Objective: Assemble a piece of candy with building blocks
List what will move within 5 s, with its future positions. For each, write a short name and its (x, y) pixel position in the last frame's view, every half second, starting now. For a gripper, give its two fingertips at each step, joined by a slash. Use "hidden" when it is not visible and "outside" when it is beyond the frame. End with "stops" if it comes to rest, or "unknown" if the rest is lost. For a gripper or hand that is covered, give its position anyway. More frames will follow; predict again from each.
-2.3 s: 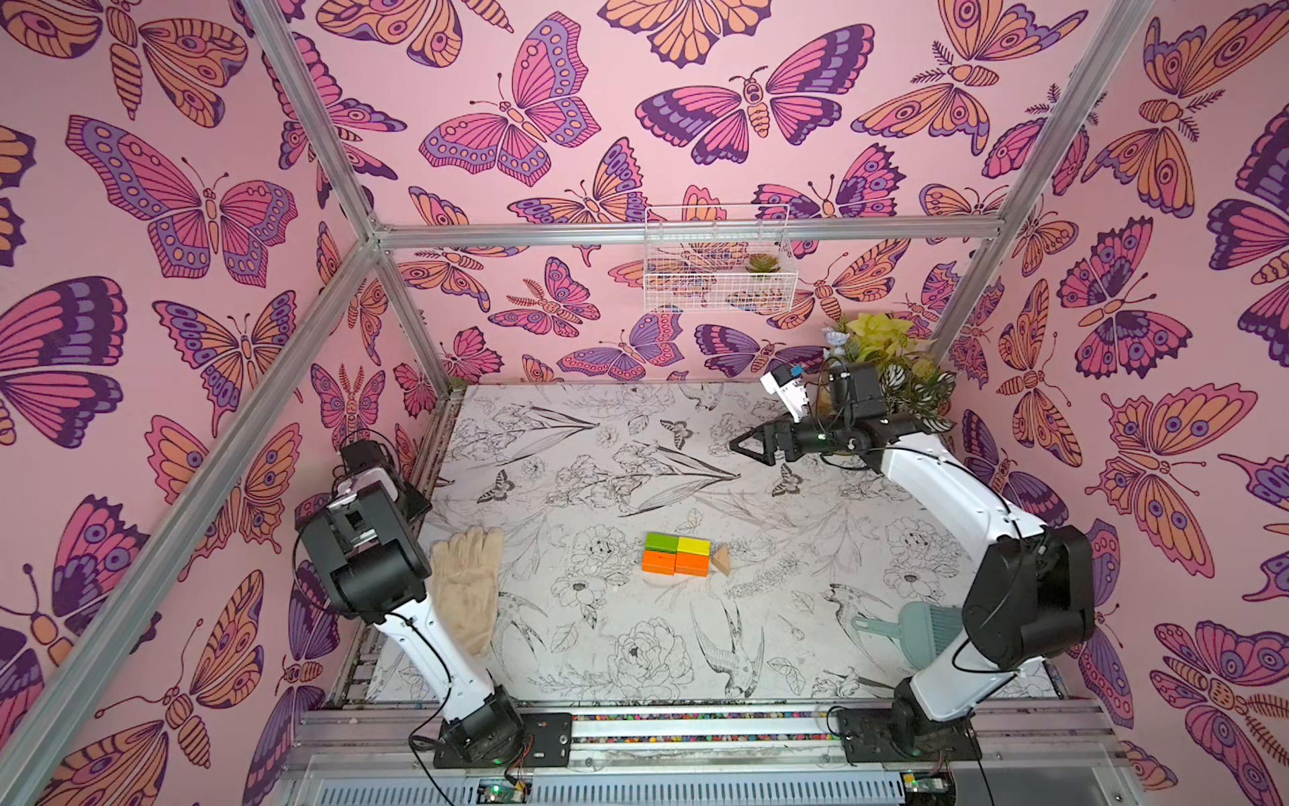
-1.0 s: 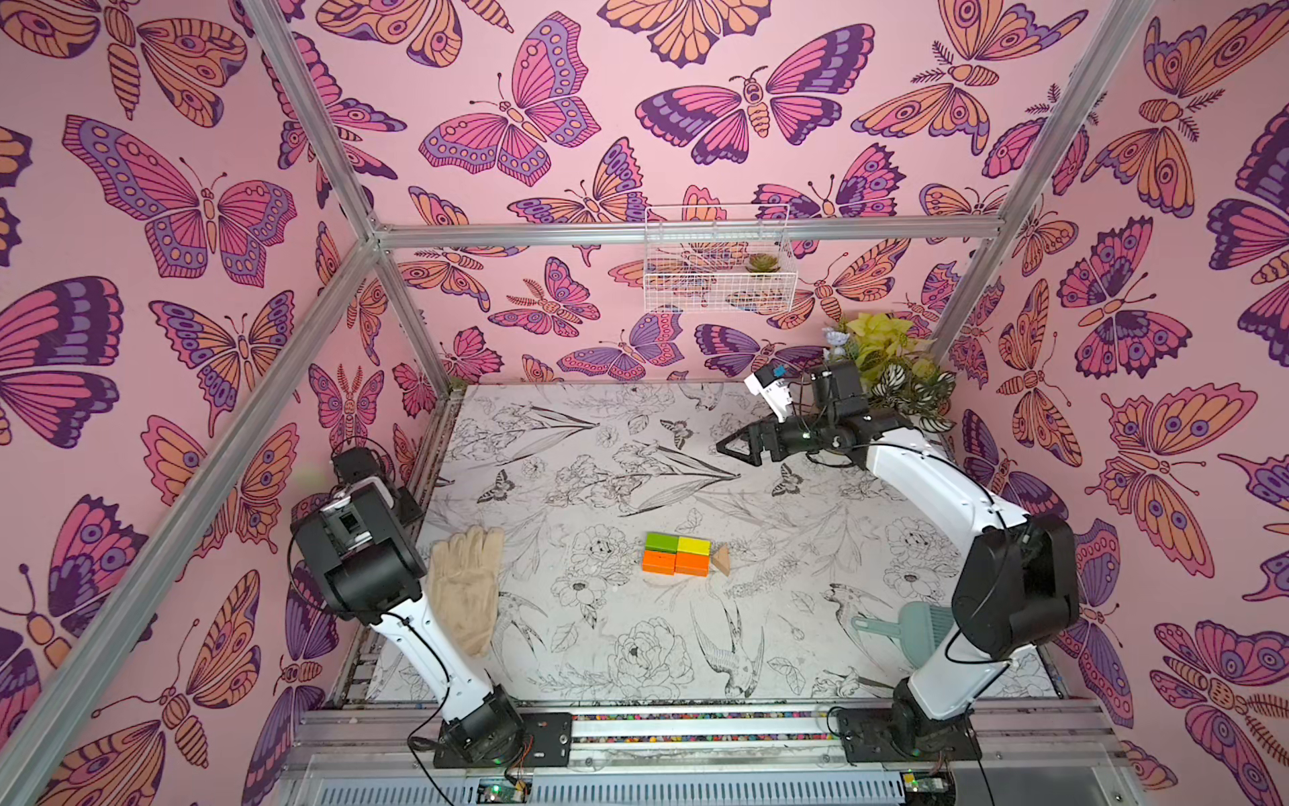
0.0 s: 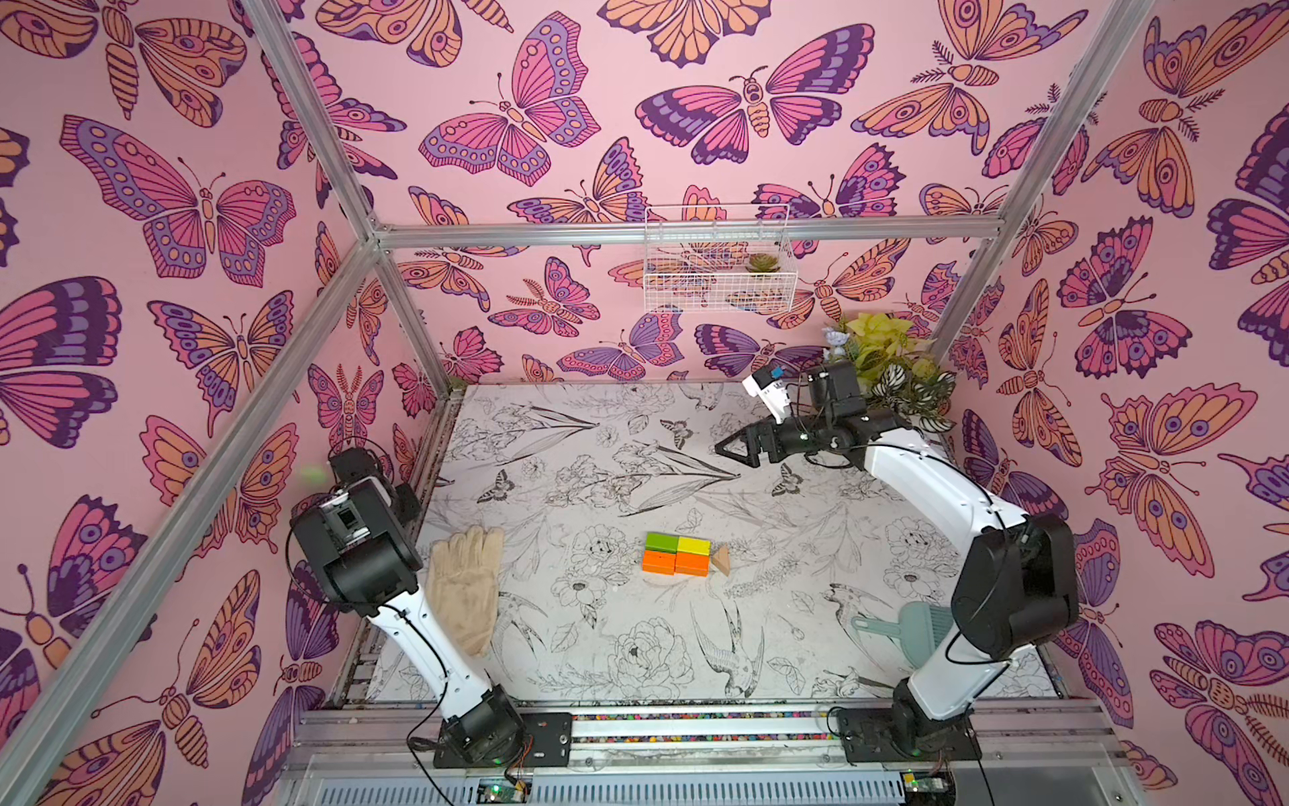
teal triangular block: hidden hidden hidden (457, 418) (566, 484) (590, 544) (591, 556) (590, 548) (587, 533) (589, 527) (591, 523)
robot's left gripper: (393, 519)/(410, 510) (394, 516)/(408, 509) (366, 465)/(382, 457) (450, 416)/(462, 408) (559, 494)/(565, 486) (578, 560)/(583, 550) (578, 576)/(583, 565) (579, 565)/(584, 554) (572, 545)/(579, 536) (577, 537)/(584, 529) (580, 532)/(587, 524)
robot's right gripper: (716, 449)/(738, 438) (713, 450)/(735, 438) (710, 453)/(732, 441) (723, 469)/(745, 451) (717, 501)/(740, 483) (713, 507)/(737, 491) (693, 511)/(722, 494) (650, 486)/(677, 476) (616, 496)/(652, 500) (597, 517)/(631, 523) (585, 515)/(618, 521)

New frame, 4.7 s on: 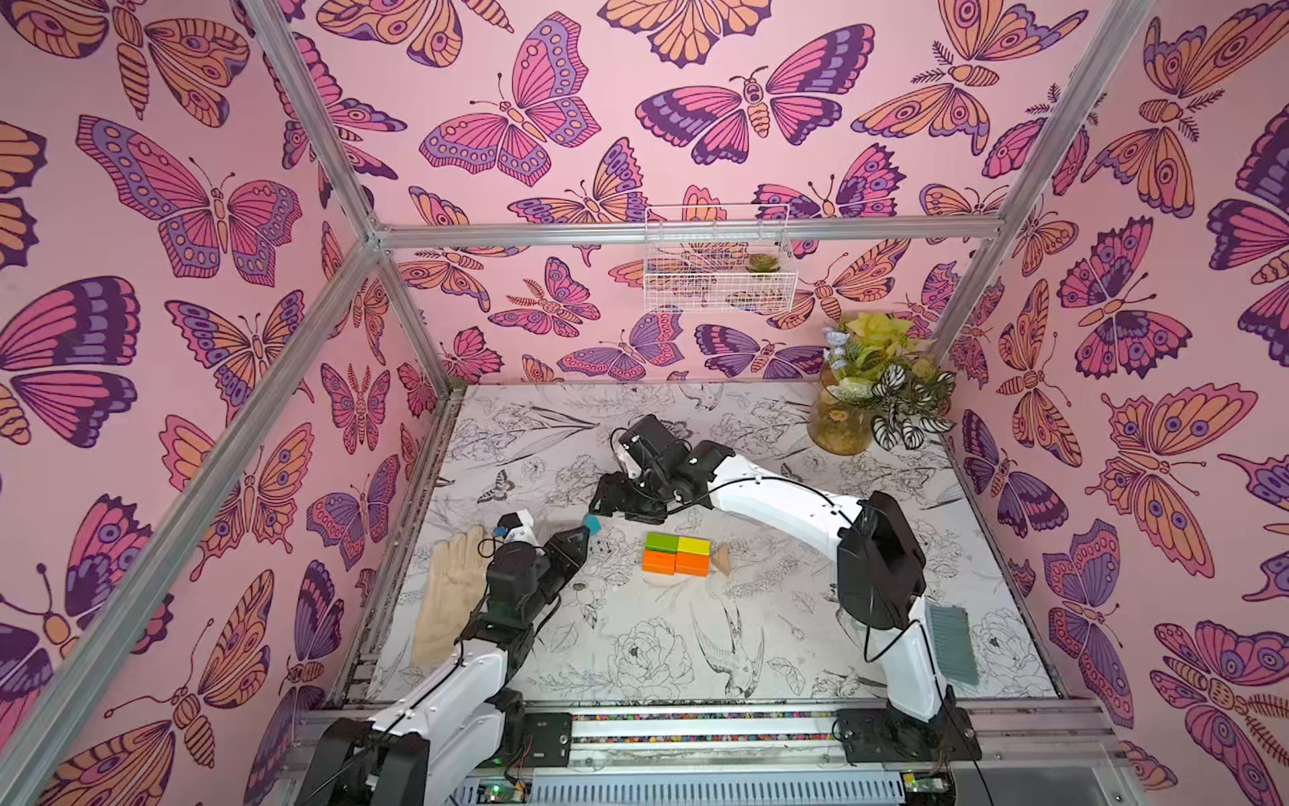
teal triangular block: (590, 524) (592, 523) (594, 523) (596, 522) (596, 523) (596, 524) (596, 526) (598, 526) (602, 528) (604, 537) (606, 545)
robot's right gripper: (589, 510)/(623, 516) (585, 518)/(617, 524) (583, 513)/(610, 520) (581, 510)/(606, 519) (585, 515)/(606, 523) (585, 517)/(602, 525) (586, 518)/(600, 524) (588, 519)/(601, 524) (595, 521)/(607, 525) (600, 512)/(615, 512) (597, 547)/(611, 546)

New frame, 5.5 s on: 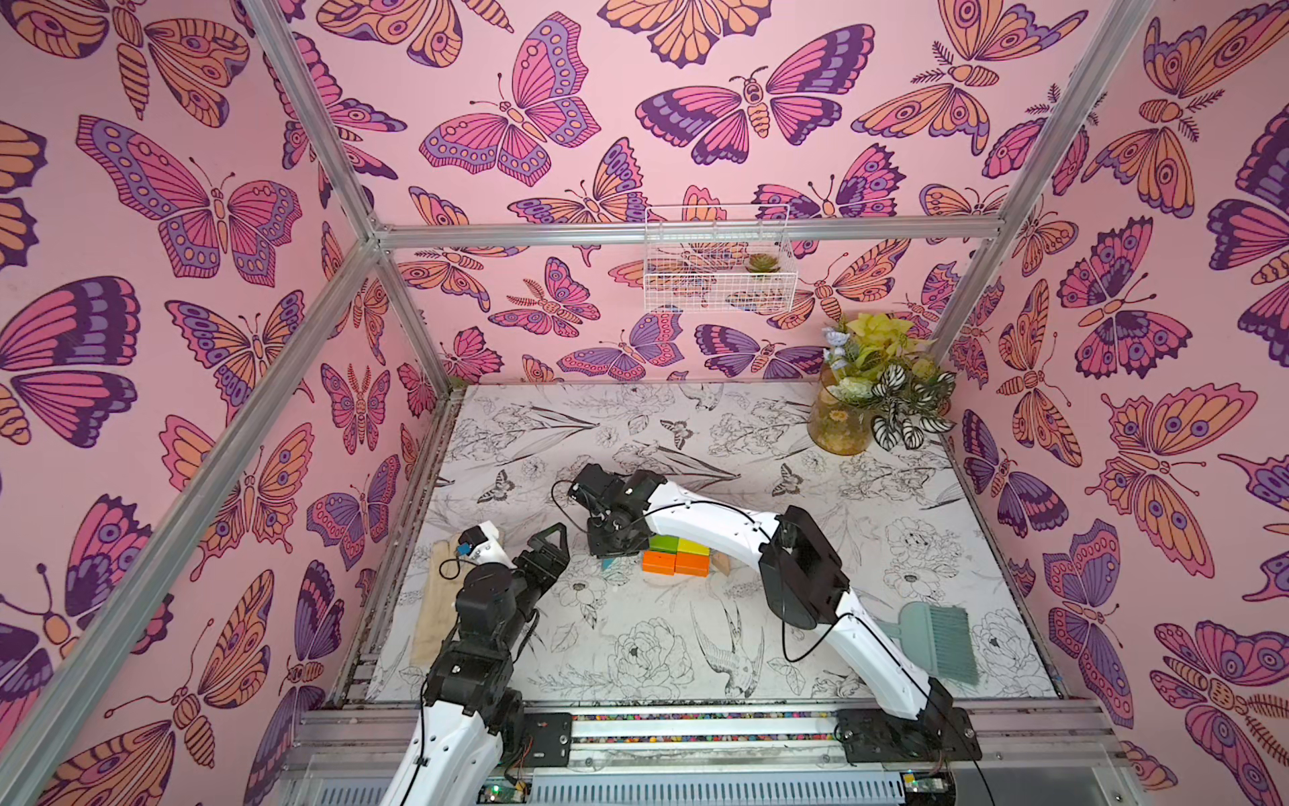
robot's left gripper: (539, 550)/(561, 525) (538, 557)/(560, 530) (562, 540)/(563, 539) (584, 549)/(584, 548) (600, 558)/(601, 557) (608, 551)/(609, 550) (616, 549)/(617, 548) (602, 544)/(609, 539) (594, 573)/(604, 569) (599, 562)/(607, 560) (598, 571)/(604, 570)
robot's right gripper: (600, 551)/(615, 550) (597, 550)/(620, 547) (671, 473)/(681, 474) (782, 517)/(789, 520) stops

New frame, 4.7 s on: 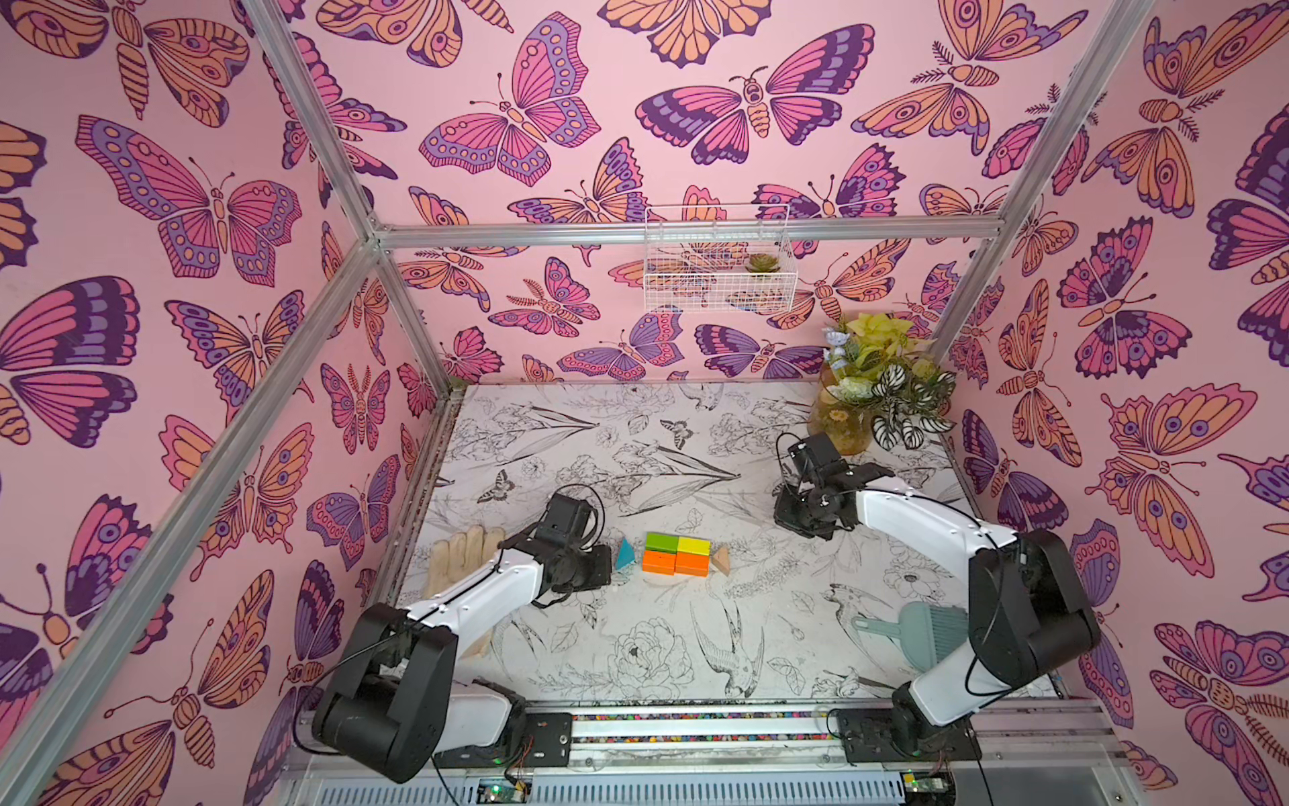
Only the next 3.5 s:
robot's left gripper: (604, 573)/(605, 573) (604, 566)/(610, 566) (616, 567)/(620, 568) (621, 564)/(626, 565) (597, 523)/(630, 525) (504, 508)/(558, 502) (488, 514)/(539, 507) (496, 501)/(544, 495)
robot's right gripper: (780, 521)/(787, 524) (781, 522)/(788, 525) (784, 524)/(790, 527) (784, 525)/(790, 528) (788, 517)/(811, 527) (839, 479)/(893, 491) (858, 476)/(912, 485) (849, 495)/(899, 504)

